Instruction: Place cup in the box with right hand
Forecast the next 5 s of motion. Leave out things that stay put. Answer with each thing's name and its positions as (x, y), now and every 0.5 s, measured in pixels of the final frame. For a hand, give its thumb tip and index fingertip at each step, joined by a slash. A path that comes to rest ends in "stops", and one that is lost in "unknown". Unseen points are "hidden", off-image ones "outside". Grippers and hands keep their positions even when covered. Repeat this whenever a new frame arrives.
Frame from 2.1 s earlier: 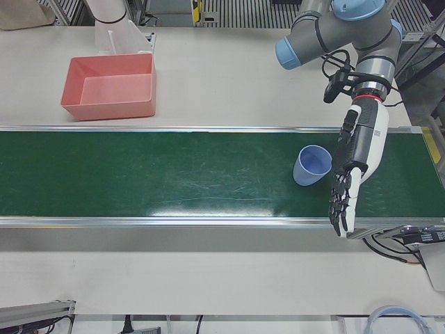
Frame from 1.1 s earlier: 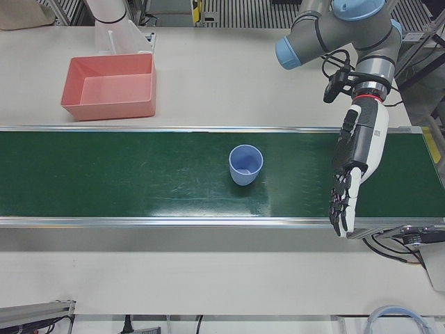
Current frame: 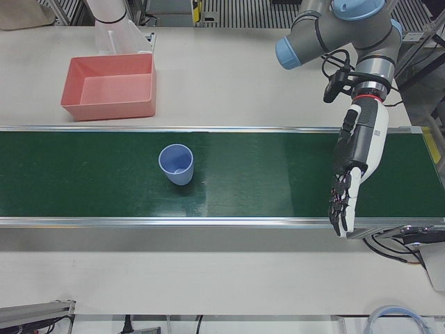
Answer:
blue plastic cup: (177, 164) (144, 164) (112, 164) (80, 164) (47, 164) hidden hidden hidden hidden hidden hidden

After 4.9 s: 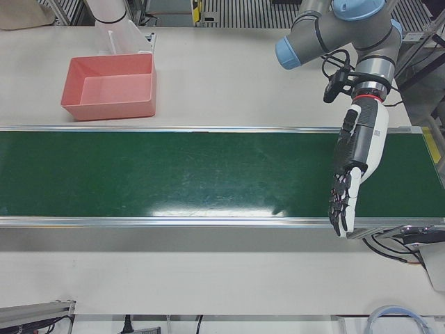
blue plastic cup: hidden hidden hidden hidden hidden (46, 58) (58, 71) (76, 93) (83, 98) (85, 98) (87, 97)
left robot hand: outside outside outside outside outside (57, 45)/(65, 72) (56, 42)/(63, 76) (55, 39)/(58, 84) outside outside outside

